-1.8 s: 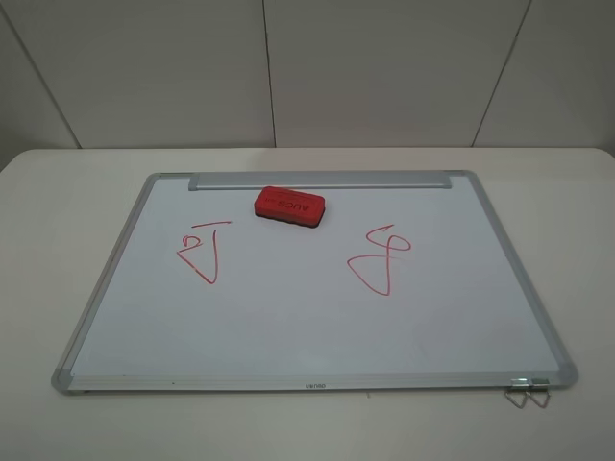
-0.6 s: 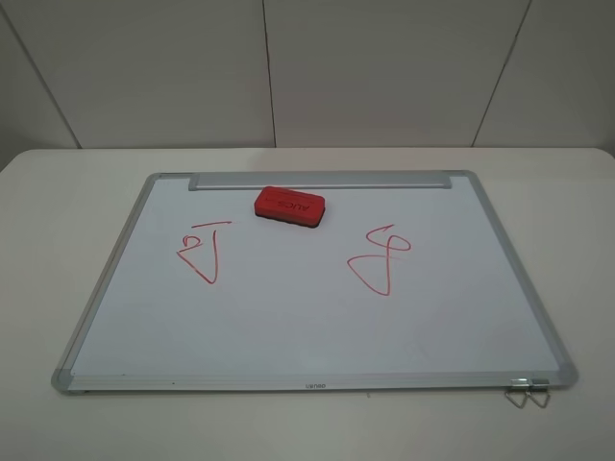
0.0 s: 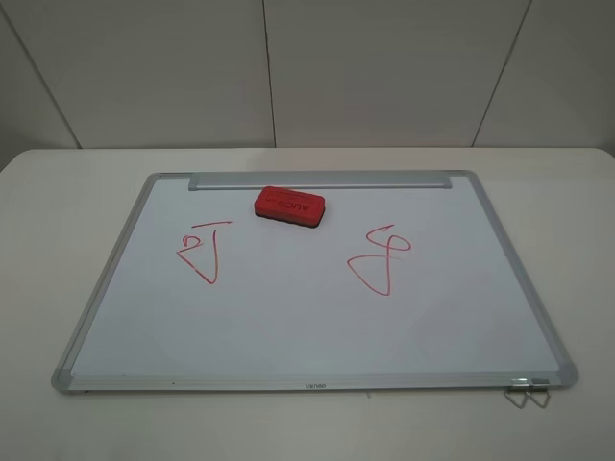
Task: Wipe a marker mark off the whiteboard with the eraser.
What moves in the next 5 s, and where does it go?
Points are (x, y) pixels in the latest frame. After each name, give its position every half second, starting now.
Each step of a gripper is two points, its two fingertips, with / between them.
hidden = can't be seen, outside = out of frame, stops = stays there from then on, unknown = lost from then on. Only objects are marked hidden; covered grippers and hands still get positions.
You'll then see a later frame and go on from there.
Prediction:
black robot gripper: outside (144, 173)/(140, 154) (258, 163)/(259, 142) (262, 191)/(268, 162) (265, 213)/(275, 178) (270, 214)/(279, 179) (275, 215)/(286, 180) (278, 217)/(291, 182) (280, 219)/(292, 184) (282, 223)/(294, 187) (285, 223)/(296, 190)

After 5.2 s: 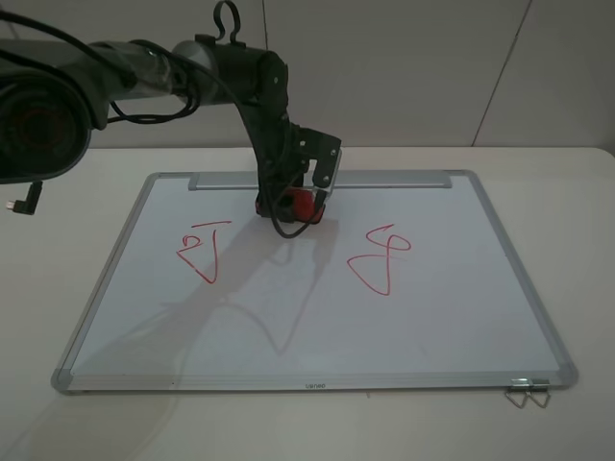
red whiteboard eraser: (290, 204) (291, 202) (288, 199) (274, 186) (255, 172) (241, 169) (239, 167) (231, 173) (194, 203) (180, 223) (190, 233)
black robot gripper: (286, 220)/(295, 191) (289, 217)/(293, 190) (297, 209)/(280, 190) (291, 193)/(260, 182) (276, 179)/(239, 171) (261, 177)/(224, 168) (260, 176)/(223, 166) (252, 181)/(215, 172) (215, 211)/(179, 201) (199, 228)/(165, 220) (210, 238)/(174, 229)

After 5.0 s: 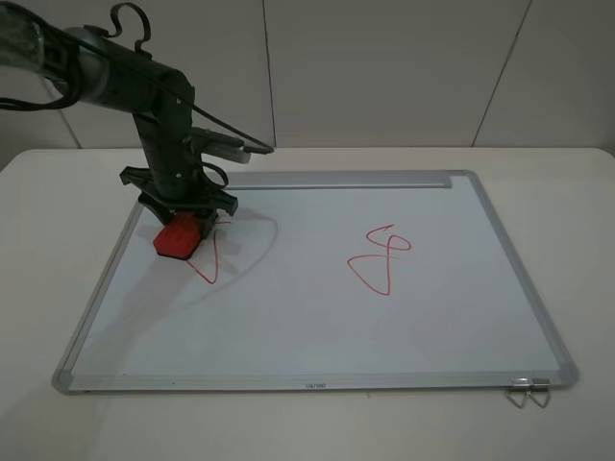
red whiteboard eraser: (184, 231) (249, 246) (258, 253) (200, 262) (213, 270) (255, 286) (230, 268) (167, 238) (213, 244) (254, 251) (198, 275)
black robot gripper: (205, 236)/(169, 228) (268, 255)/(233, 240) (276, 262)/(242, 246) (220, 269)/(183, 254) (233, 278)/(196, 262) (276, 296)/(237, 278) (251, 277)/(213, 261) (188, 244)/(151, 235) (233, 251)/(196, 239) (275, 258)/(237, 245) (223, 281)/(176, 273)

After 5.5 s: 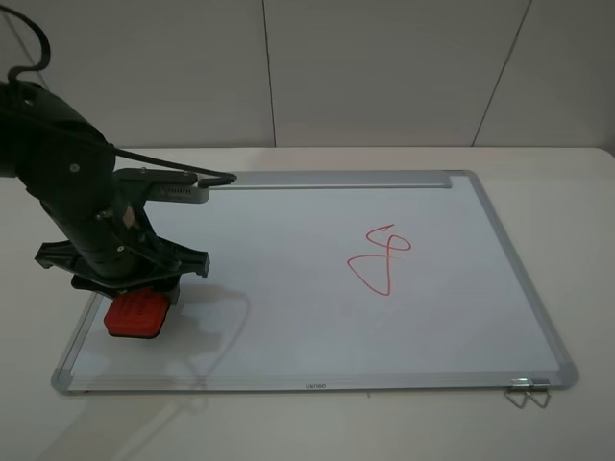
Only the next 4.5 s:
red whiteboard eraser: (143, 299) (139, 314) (136, 326) stops
black robot gripper: (173, 303)/(117, 300) (173, 312)/(108, 309) (175, 316)/(101, 312) (135, 225)/(52, 223) outside outside outside outside outside outside

